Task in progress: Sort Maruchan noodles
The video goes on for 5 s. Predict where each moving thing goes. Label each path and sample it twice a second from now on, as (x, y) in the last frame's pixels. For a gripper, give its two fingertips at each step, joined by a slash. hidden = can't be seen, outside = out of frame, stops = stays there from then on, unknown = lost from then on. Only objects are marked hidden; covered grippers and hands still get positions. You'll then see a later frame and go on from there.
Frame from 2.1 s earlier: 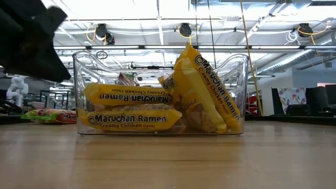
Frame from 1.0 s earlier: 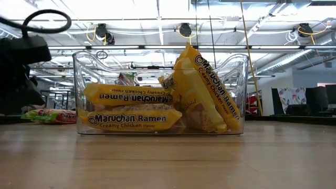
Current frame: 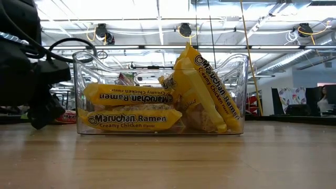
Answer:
green and red ramen packet: (53, 116) (53, 116) (53, 116) (53, 116) (53, 116) (56, 110) (59, 102) (61, 89) (77, 72) (96, 42) (113, 23)
robot's left gripper: (54, 113)/(56, 118) (47, 118)/(50, 123) (51, 121)/(53, 126) (50, 122)/(52, 127) (52, 120)/(52, 120) (57, 103)/(57, 104) (53, 81)/(53, 81) (59, 59)/(59, 59) (70, 50)/(70, 50) (89, 18)/(89, 18) (111, 2)/(111, 2)

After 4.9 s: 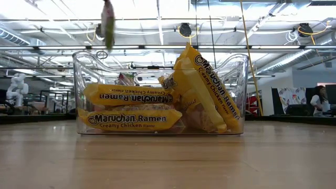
green and red ramen packet: (108, 24) (131, 19) (157, 30) (174, 49) (184, 62) hidden hidden hidden hidden hidden hidden
robot's left gripper: (106, 3)/(106, 3) outside (156, 3)/(156, 3) (175, 19)/(175, 19) (188, 35)/(188, 35) (190, 40)/(190, 40) (195, 57)/(195, 57) (187, 70)/(187, 70) (185, 73)/(186, 73) (184, 66)/(185, 66) (165, 18)/(166, 18)

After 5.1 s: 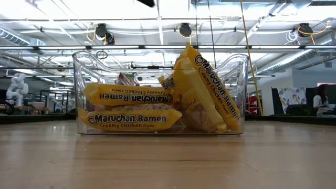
robot's left gripper: (157, 10)/(158, 10) outside outside outside outside outside outside (69, 16)/(69, 15) (68, 26)/(68, 26) (67, 40)/(67, 40) (66, 45)/(66, 45)
robot's right gripper: outside outside outside outside outside outside outside outside outside outside (273, 5)/(269, 9)

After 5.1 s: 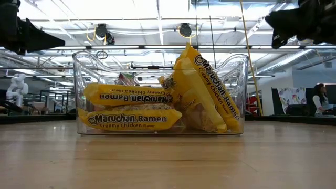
robot's left gripper: (66, 45)/(66, 45) (63, 60)/(63, 60) (61, 65)/(61, 65) (52, 48)/(52, 48) (62, 53)/(62, 53) (69, 50)/(69, 50) (67, 51)/(67, 51) (65, 58)/(65, 58) (64, 60)/(64, 60) (65, 64)/(65, 64) (64, 68)/(65, 68)
robot's right gripper: (272, 11)/(268, 14) (270, 18)/(266, 21) (270, 18)/(266, 22) (270, 18)/(265, 22) (270, 18)/(265, 22) (270, 18)/(266, 22) (270, 18)/(266, 22) (270, 16)/(266, 20) stops

